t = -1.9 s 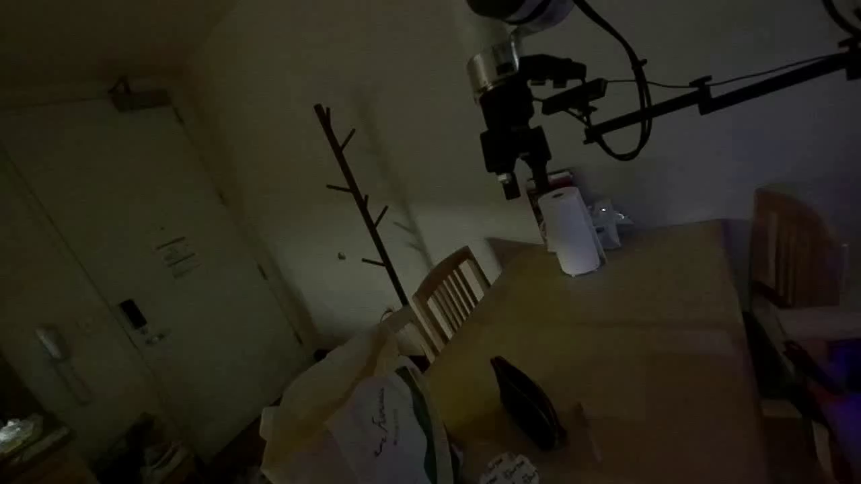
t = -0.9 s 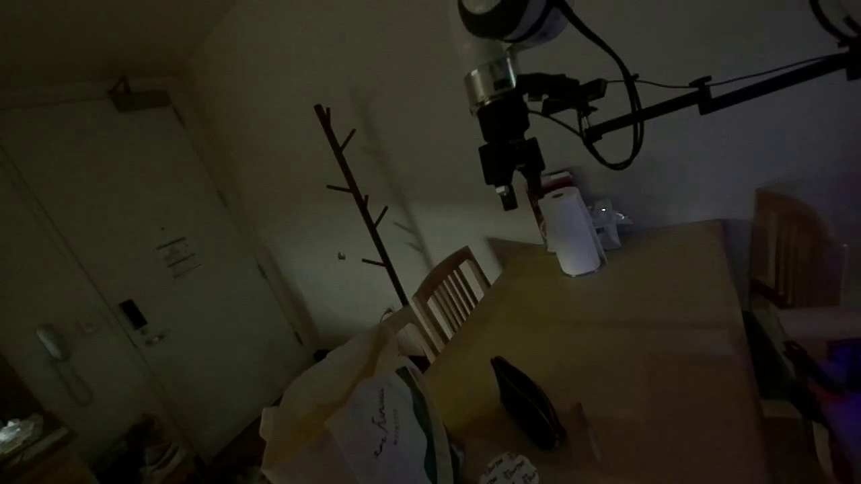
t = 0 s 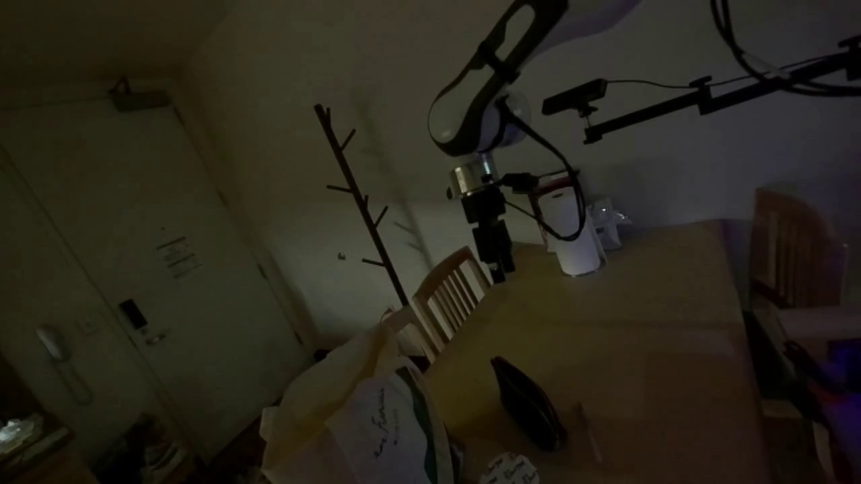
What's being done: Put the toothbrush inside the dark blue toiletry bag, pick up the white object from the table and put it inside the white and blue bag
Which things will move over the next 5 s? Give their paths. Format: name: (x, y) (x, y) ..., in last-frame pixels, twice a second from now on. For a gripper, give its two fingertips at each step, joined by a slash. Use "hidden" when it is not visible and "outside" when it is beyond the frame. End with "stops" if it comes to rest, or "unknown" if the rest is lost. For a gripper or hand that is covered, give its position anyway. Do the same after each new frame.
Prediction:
gripper: (511, 272)/(501, 282) (531, 286)/(522, 296) (563, 295)/(566, 303) (558, 303)/(572, 310) (553, 340)/(581, 349) (550, 351)/(584, 354) (560, 372)/(598, 362) (553, 376)/(592, 365) (560, 402)/(602, 392) (600, 415)/(641, 400) (587, 414)/(630, 404)

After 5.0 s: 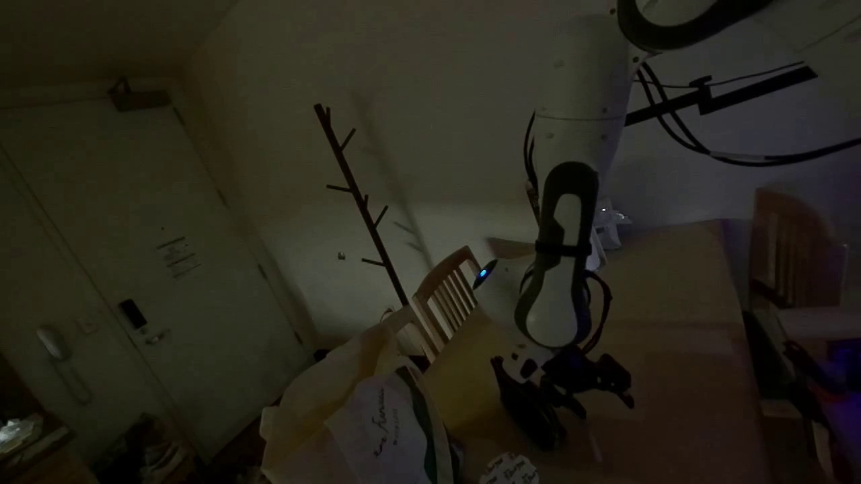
toothbrush: (588, 432) (588, 432) (588, 432) (589, 432) (595, 432) (602, 423) (590, 385) (546, 352) (505, 345) (498, 369) (500, 381)
gripper: (587, 414)/(630, 404) (581, 415)/(624, 405) (567, 426)/(611, 420) (578, 439)/(622, 434) (593, 442)/(616, 439) (607, 436)/(612, 435) (602, 394)/(607, 392) (554, 357)/(559, 355) (506, 346)/(510, 344) (494, 371)/(498, 368) (502, 385)/(506, 382)

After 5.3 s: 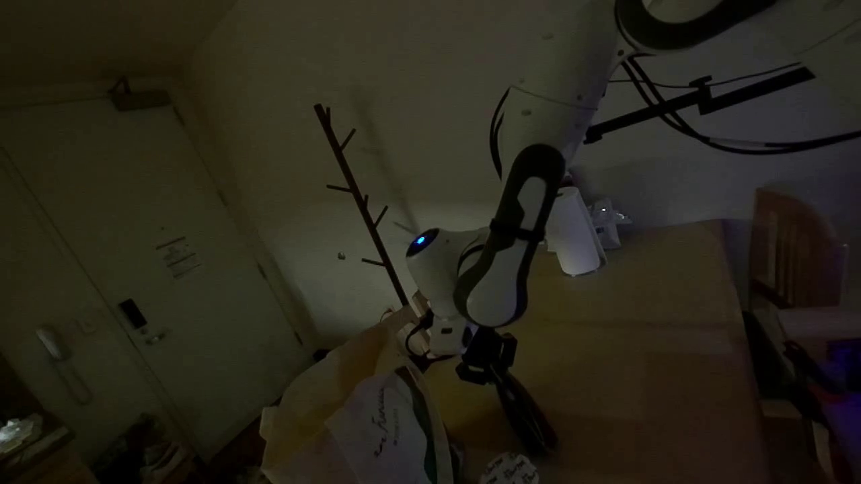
dark blue toiletry bag: (522, 407) (526, 407) (526, 407) (526, 407) (525, 407) (524, 407) (522, 407) (541, 408) (564, 408) (586, 409) (596, 410)
gripper: (502, 387)/(506, 384) (518, 389)/(522, 386) (531, 389)/(547, 378) (522, 389)/(555, 368) (523, 383)/(560, 362) (514, 382)/(551, 364) (508, 386)/(535, 375) (520, 386)/(528, 383) (543, 386)/(545, 385) (593, 385)/(595, 384) (610, 389)/(612, 389)

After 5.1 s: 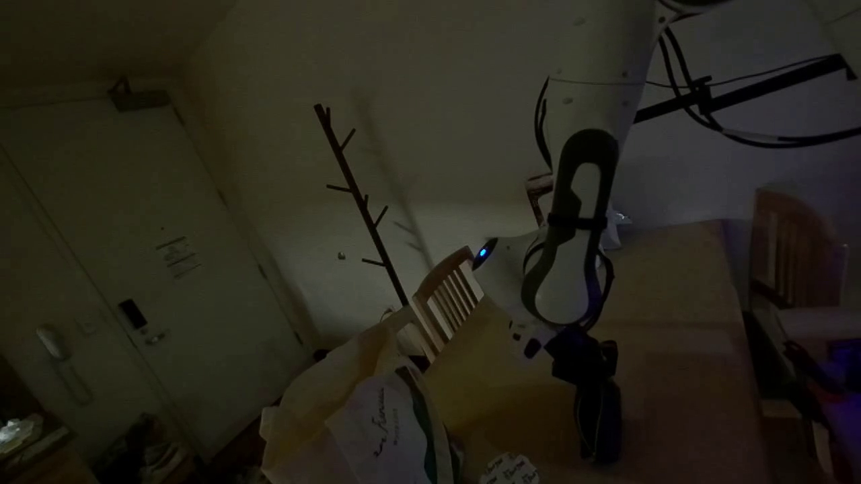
gripper: (611, 390)/(613, 389) (600, 391)/(619, 386) (577, 389)/(616, 380) (570, 389)/(614, 379) (581, 399)/(627, 392) (592, 394)/(642, 395) (580, 369)/(630, 374) (563, 357)/(613, 362) (523, 374)/(572, 377) (495, 447)/(549, 452) (494, 476)/(552, 483)

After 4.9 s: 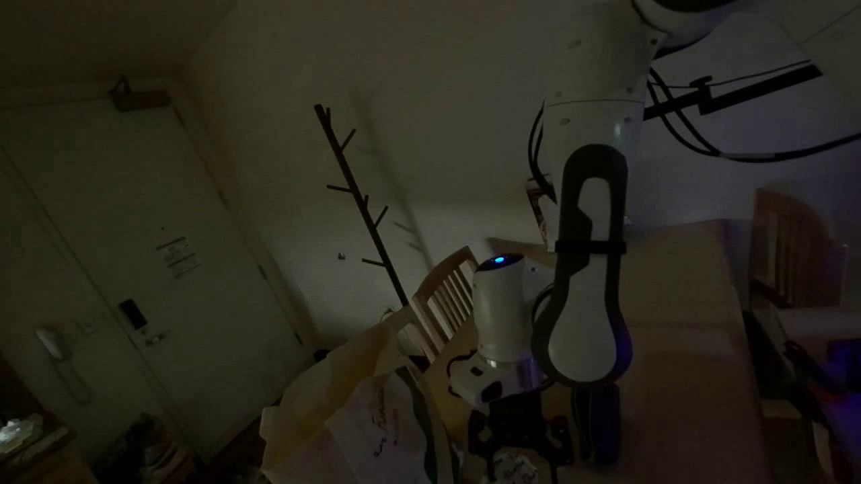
gripper: (495, 476)/(552, 483) outside outside outside outside outside outside outside outside outside outside

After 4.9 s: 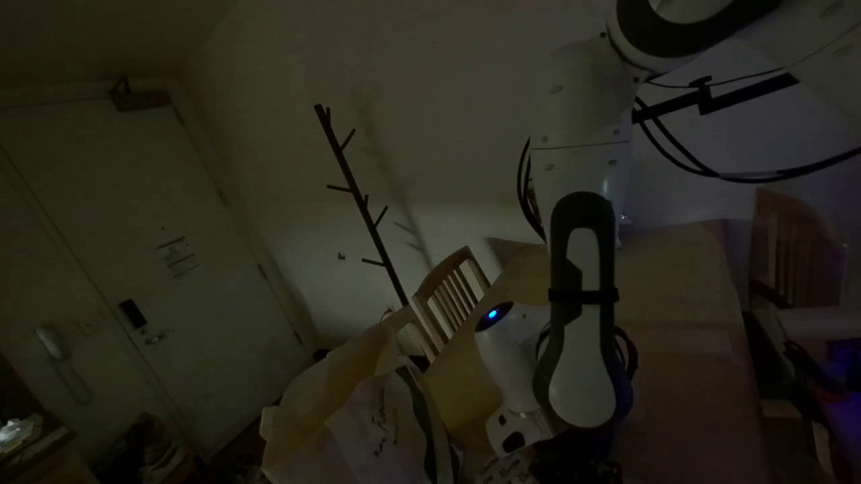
small white object: hidden (557, 481) (533, 423) (491, 362) (465, 334) (428, 314) (366, 312) (355, 343) (362, 367) hidden hidden
gripper: outside outside (526, 424)/(549, 425) (475, 347)/(498, 345) (461, 334)/(483, 331) (412, 300)/(434, 296) (347, 307)/(369, 301) (341, 342)/(361, 336) (348, 370)/(367, 363) (344, 363)/(379, 351) (364, 341)/(404, 323)

